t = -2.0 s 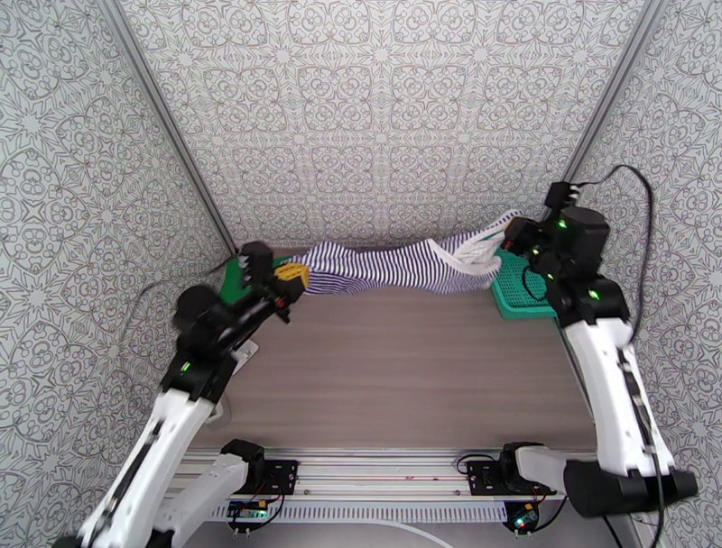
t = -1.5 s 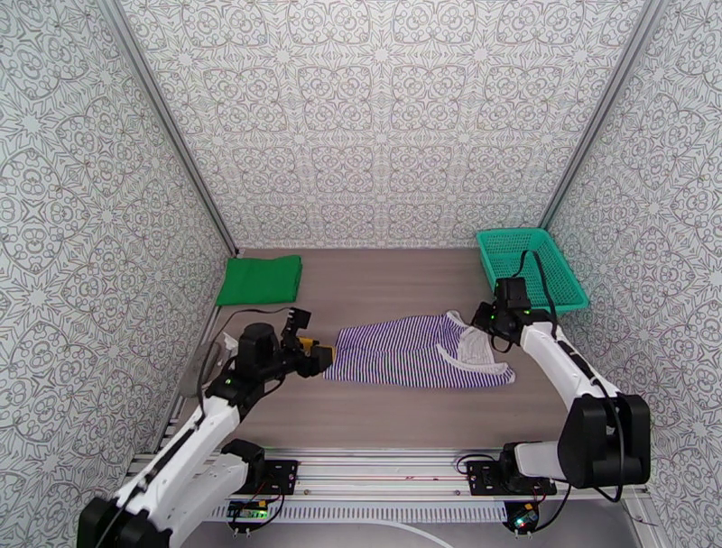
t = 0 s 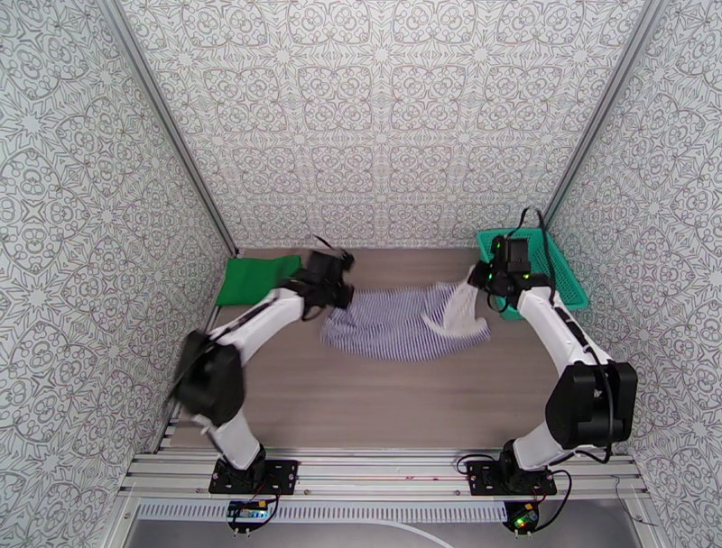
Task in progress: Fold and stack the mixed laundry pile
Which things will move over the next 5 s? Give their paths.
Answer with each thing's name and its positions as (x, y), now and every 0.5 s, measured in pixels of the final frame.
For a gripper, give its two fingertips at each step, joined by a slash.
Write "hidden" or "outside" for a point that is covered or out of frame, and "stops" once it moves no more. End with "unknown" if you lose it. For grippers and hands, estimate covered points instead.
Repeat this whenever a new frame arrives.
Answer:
purple and white striped tank top: (404, 320) (375, 260) (381, 285) (378, 300) (377, 303) (377, 303) (382, 300) (385, 308) (385, 313) stops
left gripper: (346, 306)/(343, 308) (284, 236)/(285, 240) (290, 227)/(291, 231) (322, 279)/(322, 288) (316, 322)/(313, 334) (315, 334)/(312, 338) (318, 321)/(317, 326) (323, 324)/(322, 328) (324, 348)/(322, 353) (324, 355)/(321, 363) (327, 354)/(325, 360)
right gripper: (470, 278)/(472, 282) (508, 228)/(507, 232) (500, 222)/(499, 227) (456, 266)/(458, 274) (455, 313)/(460, 322) (449, 326)/(452, 330) (456, 311)/(458, 315) (461, 302)/(464, 306) (460, 323)/(463, 326) (465, 325)/(469, 333) (446, 338)/(452, 348)

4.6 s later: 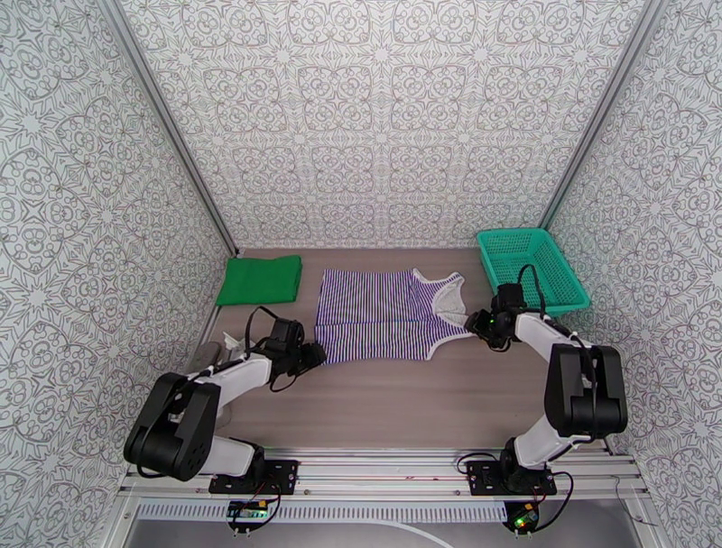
purple and white striped tank top: (386, 315) (386, 315) (386, 309) (386, 307) (385, 325) (385, 336) stops
left gripper: (324, 355)/(320, 364) (328, 354)/(326, 359) (328, 341)/(327, 345) (323, 333)/(322, 337) (318, 360)/(316, 369) (328, 338)/(327, 345) (337, 306)/(336, 309) (333, 298)/(332, 302) stops
right gripper: (466, 325)/(470, 334) (441, 342)/(448, 352) (430, 340)/(435, 348) (437, 332)/(438, 336) (440, 353)/(443, 360) (464, 352)/(467, 358) (479, 347)/(481, 350) (481, 357)/(483, 360) (477, 347)/(480, 350) (466, 319)/(470, 322) (456, 291)/(461, 293)

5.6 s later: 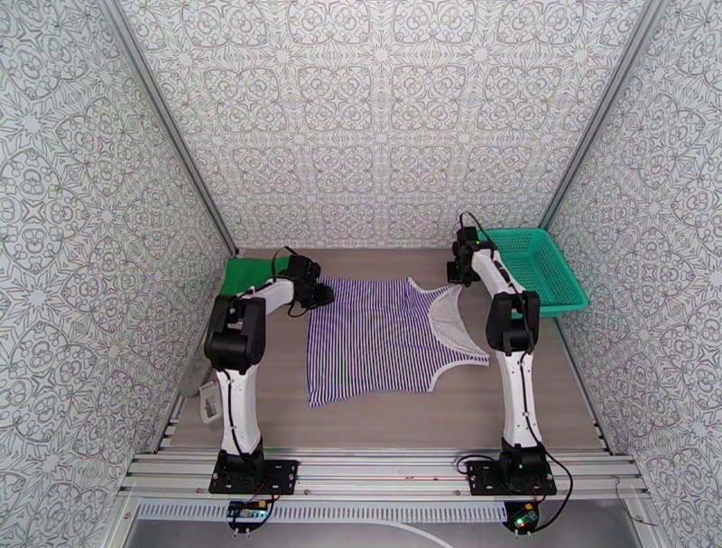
left gripper: (331, 298)/(329, 301) (328, 298)/(327, 301) (330, 298)/(329, 302) (332, 299)/(331, 302) (334, 291)/(333, 294) (335, 284)/(334, 287) (333, 309)/(332, 313) (320, 364)/(319, 367) (313, 365)/(312, 369) (313, 368)/(310, 373) (313, 373)/(309, 381)
right gripper: (457, 283)/(460, 284) (461, 274)/(465, 275) (447, 299)/(450, 301) (433, 325)/(435, 328) (422, 339)/(424, 343) (418, 341)/(419, 344) (412, 351)/(413, 354) (406, 371)/(407, 375) (409, 375)/(410, 380) (413, 376)/(417, 383) (418, 377)/(426, 387)

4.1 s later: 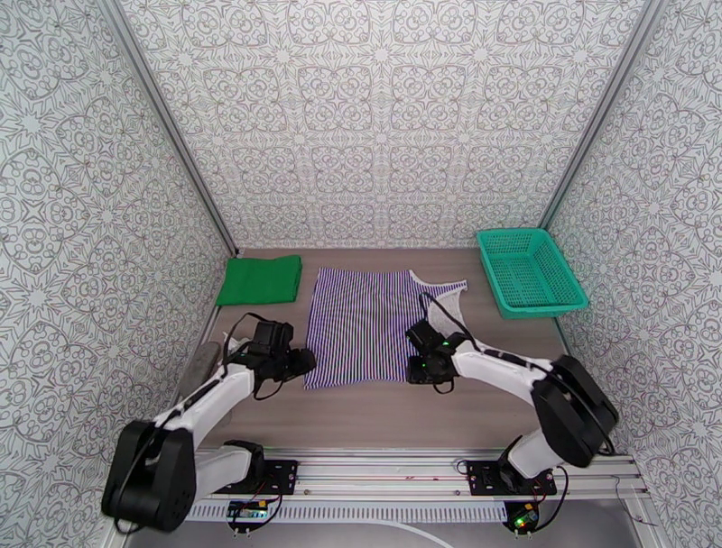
purple and white striped tank top: (382, 327) (382, 327) (382, 327) (382, 327) (382, 327) (382, 327) (383, 323) (384, 319) (384, 315) stops
left gripper: (312, 363)/(311, 366) (313, 369)/(310, 375) (313, 374)/(309, 383) (314, 380)/(308, 391) (318, 381)/(314, 388) (314, 382)/(312, 386) (314, 369)/(312, 372) (314, 354)/(312, 357) (314, 336)/(312, 340) (314, 324)/(313, 327) (315, 319)/(314, 322)
right gripper: (410, 375)/(411, 380) (414, 376)/(419, 384) (419, 377)/(427, 388) (423, 378)/(435, 392) (424, 378)/(435, 391) (424, 377)/(429, 382) (423, 367)/(426, 372) (421, 356)/(423, 359) (418, 340)/(420, 343) (416, 329)/(419, 332) (416, 324)/(419, 328)

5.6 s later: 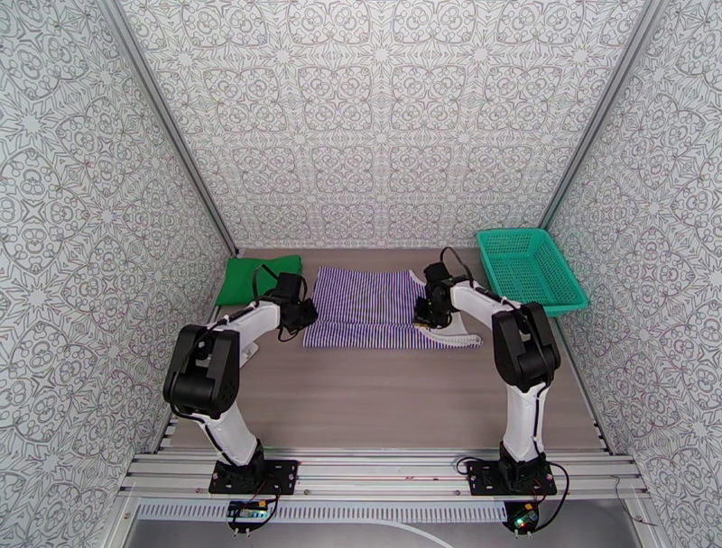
purple and white striped tank top: (384, 311) (384, 311) (384, 311) (383, 311) (380, 310) (380, 310) (381, 320) (385, 344) (387, 353) stops
left gripper: (316, 317)/(315, 320) (318, 310)/(314, 318) (329, 314)/(328, 318) (333, 327)/(332, 330) (328, 326)/(327, 329) (337, 310)/(336, 313) (337, 334)/(336, 337) (339, 360)/(338, 363) (331, 333)/(330, 339) (322, 305)/(318, 314) (320, 303)/(315, 312)
right gripper: (414, 320)/(422, 327) (426, 313)/(435, 320) (461, 335)/(463, 339) (464, 337)/(466, 341) (465, 331)/(467, 335) (439, 318)/(441, 321) (435, 338)/(438, 342) (448, 358)/(451, 361) (431, 324)/(435, 329) (409, 295)/(415, 302) (401, 296)/(409, 303)

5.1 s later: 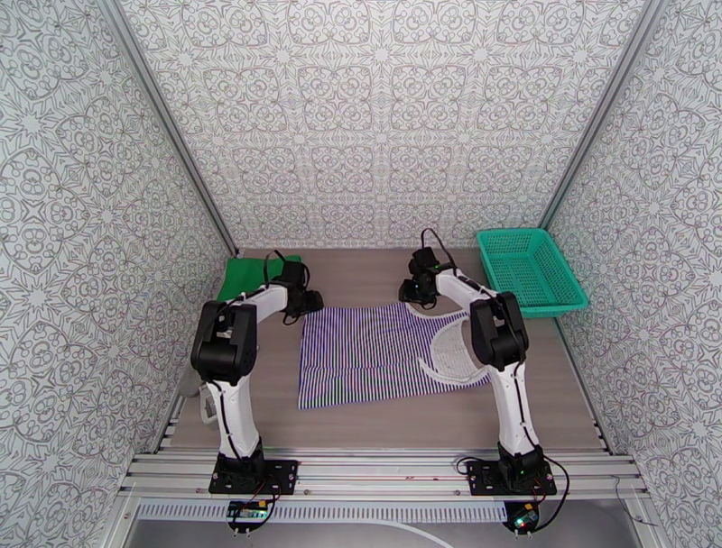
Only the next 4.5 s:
left gripper: (320, 303)/(315, 312) (317, 305)/(315, 311) (316, 307)/(315, 310) (315, 313)/(314, 317) (313, 325)/(312, 328) (311, 335)/(310, 339) (311, 342)/(309, 347) (310, 349)/(308, 356) (313, 351)/(310, 358) (321, 348)/(319, 352)
right gripper: (400, 297)/(408, 303) (403, 299)/(407, 303) (404, 300)/(406, 303) (406, 306)/(408, 309) (409, 315)/(411, 318) (413, 323)/(415, 326) (418, 323)/(421, 327) (423, 323)/(427, 329) (433, 325)/(437, 330) (449, 330)/(452, 334)

